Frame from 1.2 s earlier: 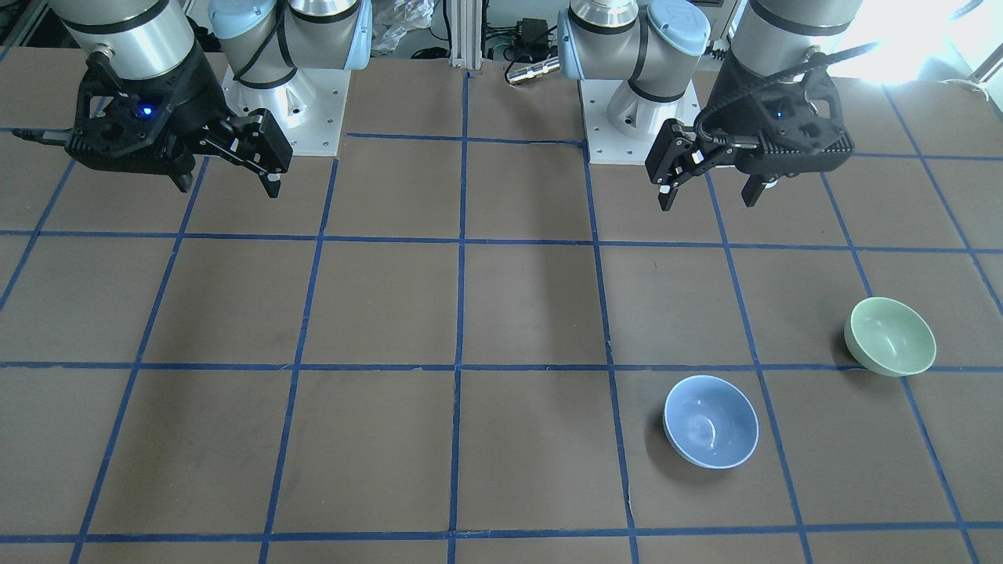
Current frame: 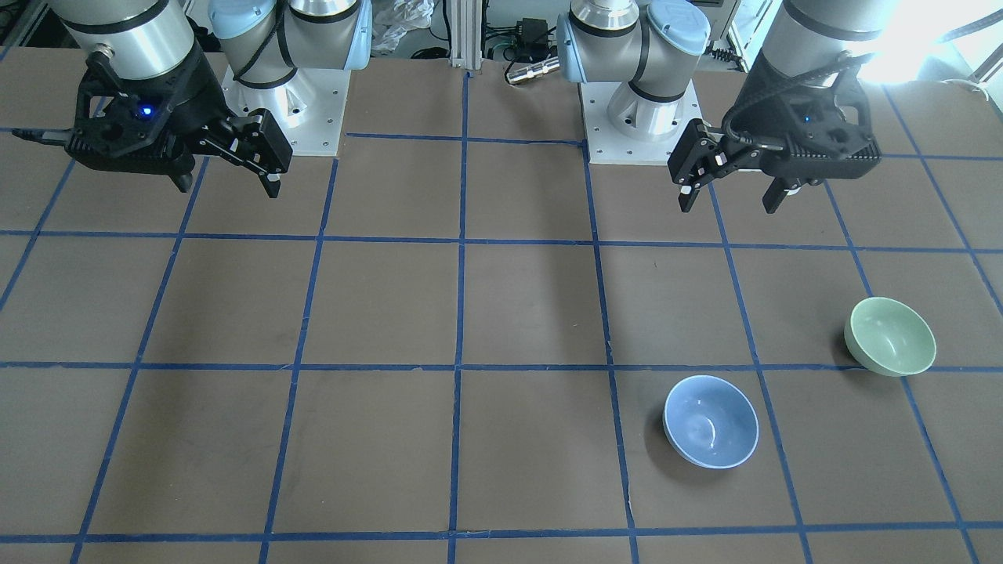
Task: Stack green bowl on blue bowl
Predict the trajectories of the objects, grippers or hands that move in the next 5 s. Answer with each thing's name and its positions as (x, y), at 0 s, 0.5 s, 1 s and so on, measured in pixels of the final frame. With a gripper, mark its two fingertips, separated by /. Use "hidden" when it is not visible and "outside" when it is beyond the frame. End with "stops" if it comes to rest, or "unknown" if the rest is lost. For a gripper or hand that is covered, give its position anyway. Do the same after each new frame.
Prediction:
green bowl: (890, 337) (890, 337) (890, 337) (890, 337) (890, 337) (889, 338) (887, 338) (862, 353) (825, 375) (789, 396) (749, 411)
robot's left gripper: (769, 212)/(692, 211) (840, 237)/(770, 238) (928, 254)/(868, 252) (964, 287)/(909, 281) (972, 326)/(918, 321) (958, 344)/(908, 338) (931, 350)/(909, 347) (914, 345)/(912, 345) (887, 354)/(885, 353) (838, 398)/(835, 398) (778, 416)/(775, 416)

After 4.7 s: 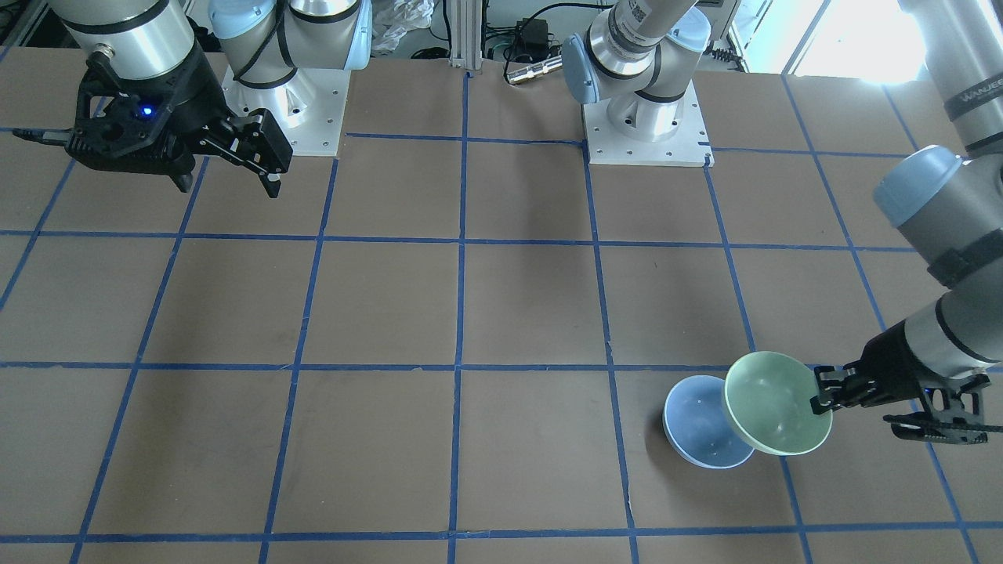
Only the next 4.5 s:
green bowl: (777, 403) (736, 416) (725, 417) (718, 418) stops
robot's left gripper: (817, 408)/(814, 408) (770, 419)/(768, 418) (759, 418)/(756, 418) (761, 418)/(754, 417) (789, 420)/(745, 417) (779, 380)/(725, 380) (743, 297)/(673, 300) (731, 248)/(656, 252) (732, 240)/(655, 243) (732, 240)/(656, 243)

